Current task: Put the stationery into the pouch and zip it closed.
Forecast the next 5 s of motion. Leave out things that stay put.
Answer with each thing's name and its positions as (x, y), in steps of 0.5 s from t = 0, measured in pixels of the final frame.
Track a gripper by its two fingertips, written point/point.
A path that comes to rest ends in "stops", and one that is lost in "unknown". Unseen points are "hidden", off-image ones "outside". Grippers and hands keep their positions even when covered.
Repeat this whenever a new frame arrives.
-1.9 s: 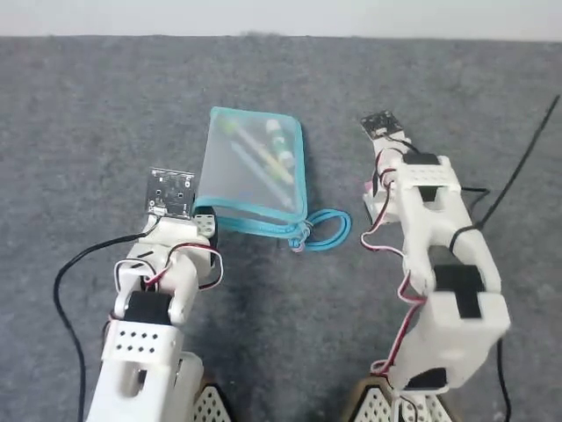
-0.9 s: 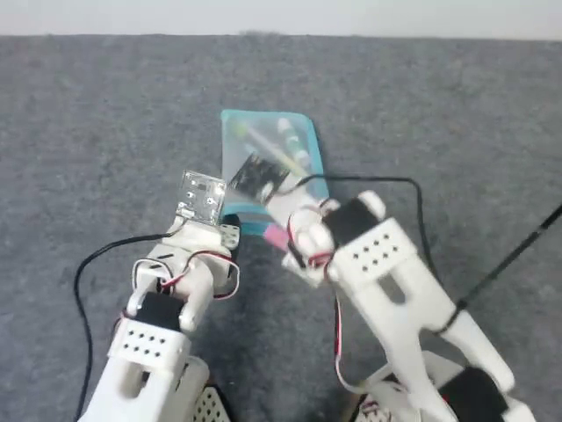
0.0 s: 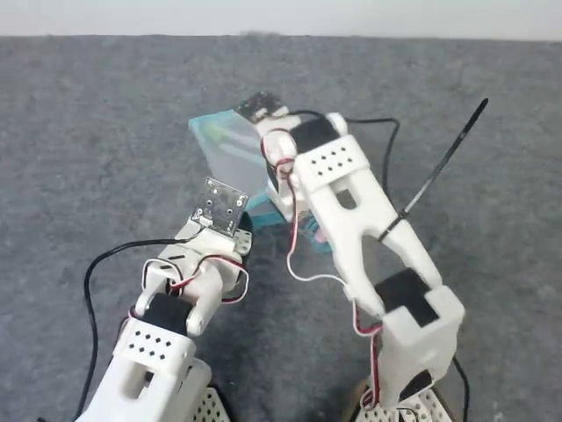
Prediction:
translucent blue zipper pouch: (266, 167) (258, 164) (269, 170) (270, 171) (266, 169) (261, 167) (267, 169) (273, 172) (278, 174) (290, 185) (303, 196)
pink eraser: hidden hidden (269, 173) (272, 175) (267, 173) (263, 171) (268, 174) (273, 176) (278, 178) (294, 185) (304, 200)
left gripper: (239, 211)/(245, 213) (239, 210)/(245, 212) (241, 213)/(247, 215) (231, 210)/(237, 212) (230, 210)/(236, 211) (228, 209)/(234, 211) stops
right gripper: (271, 184)/(285, 174) (252, 180)/(275, 166) (297, 169)/(319, 157) (316, 234)/(336, 223) (312, 233)/(335, 221) (307, 233)/(334, 219) (312, 236)/(332, 225) (317, 238)/(330, 231) (321, 241)/(328, 236) (276, 252)/(281, 247) (269, 261)/(274, 256)

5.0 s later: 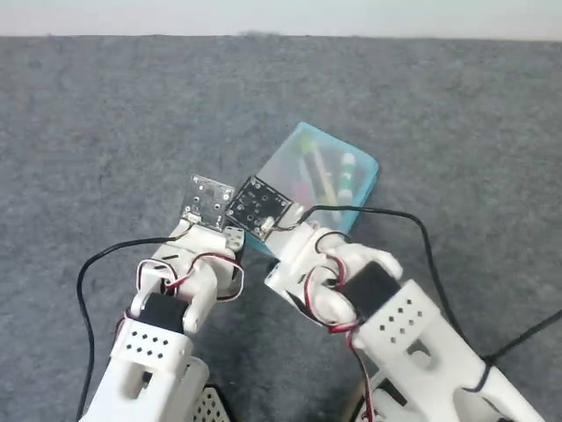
translucent blue zipper pouch: (303, 196) (289, 194) (285, 193) (284, 193) (282, 188) (274, 177) (261, 164) (253, 160) (249, 162) (246, 164) (250, 167)
pink eraser: (304, 200) (291, 195) (288, 194) (287, 193) (284, 190) (277, 181) (265, 170) (257, 166) (252, 167) stops
left gripper: (227, 214)/(234, 215) (215, 214)/(221, 215) (212, 215)/(218, 215) (212, 215)/(218, 215) (211, 214)/(217, 215) (212, 213)/(218, 213) (214, 207)/(220, 208) (213, 204)/(219, 204) (210, 203)/(216, 204) stops
right gripper: (269, 261)/(274, 256) (304, 255)/(319, 239) (295, 259)/(323, 235) (280, 260)/(319, 226) (275, 249)/(316, 207) (283, 229)/(317, 199) (290, 202)/(308, 189) (287, 192)/(301, 180) (280, 196)/(300, 177) (273, 200)/(300, 174) (276, 200)/(300, 178)

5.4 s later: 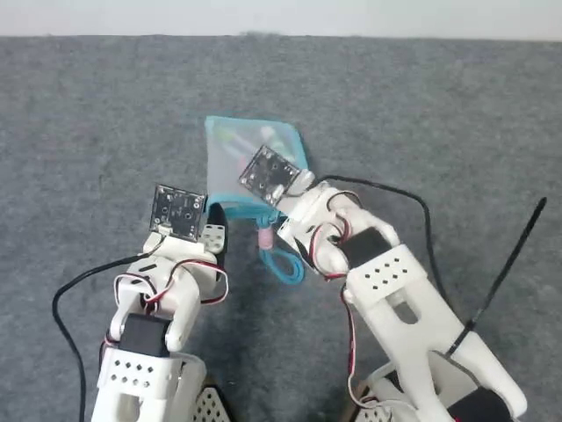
translucent blue zipper pouch: (257, 169) (271, 174) (280, 163) (283, 146) (279, 156) (282, 155) (291, 152) (305, 151) (319, 155) (335, 173) (338, 178)
pink eraser: (256, 171) hidden (281, 173) hidden hidden hidden (290, 154) (301, 155) (314, 159) (337, 177) (342, 182)
left gripper: (210, 202)/(216, 203) (203, 198)/(224, 201) (179, 193)/(230, 198) (191, 199)/(254, 212) (233, 208)/(289, 230) (239, 211)/(266, 222) (230, 210)/(237, 212) (211, 204)/(218, 206) (209, 204)/(217, 206) (217, 214)/(223, 216) (219, 216)/(226, 219)
right gripper: (285, 198)/(300, 185) (300, 198)/(306, 193) (306, 189)/(313, 184) (308, 182)/(314, 177) (304, 192)/(311, 186) (309, 192)/(315, 187) (319, 191)/(325, 186) (337, 191)/(343, 186) (357, 194)/(363, 190) (381, 212)/(397, 207) (384, 223)/(400, 218)

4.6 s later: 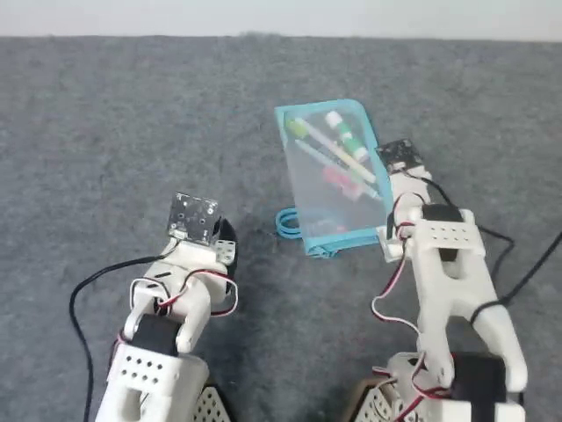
translucent blue zipper pouch: (338, 178) (338, 178) (338, 178) (339, 178) (339, 178) (341, 193) (342, 207) (342, 212) stops
pink eraser: (342, 182) (342, 182) (342, 182) (342, 182) (342, 183) (343, 202) (343, 215) (343, 221) stops
right gripper: (386, 216)/(405, 211) (383, 224)/(399, 220) (375, 208)/(392, 203) (367, 192)/(385, 186) (362, 172)/(379, 167) (366, 174)/(381, 171) (361, 194)/(375, 189) (363, 199)/(377, 195) (370, 195)/(384, 191) (377, 191)/(391, 188) (387, 199)/(400, 196)

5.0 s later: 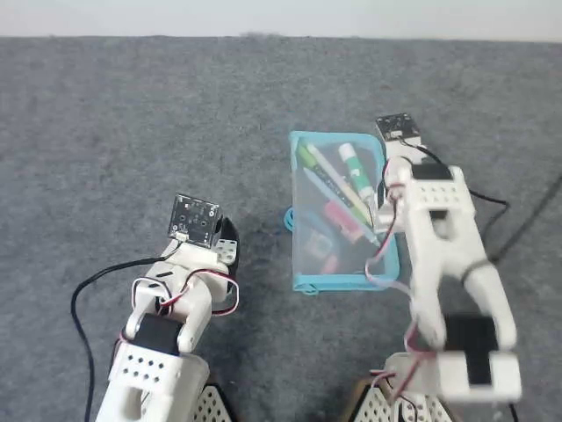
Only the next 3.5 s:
left gripper: (220, 215)/(226, 217) (161, 206)/(168, 206) (117, 221)/(124, 221) (155, 238)/(161, 239) (183, 254)/(189, 256) (191, 260)/(198, 262) stops
right gripper: (387, 199)/(400, 196) (401, 230)/(411, 229) (407, 258)/(414, 257) (397, 264)/(403, 262) (391, 265)/(398, 263) stops

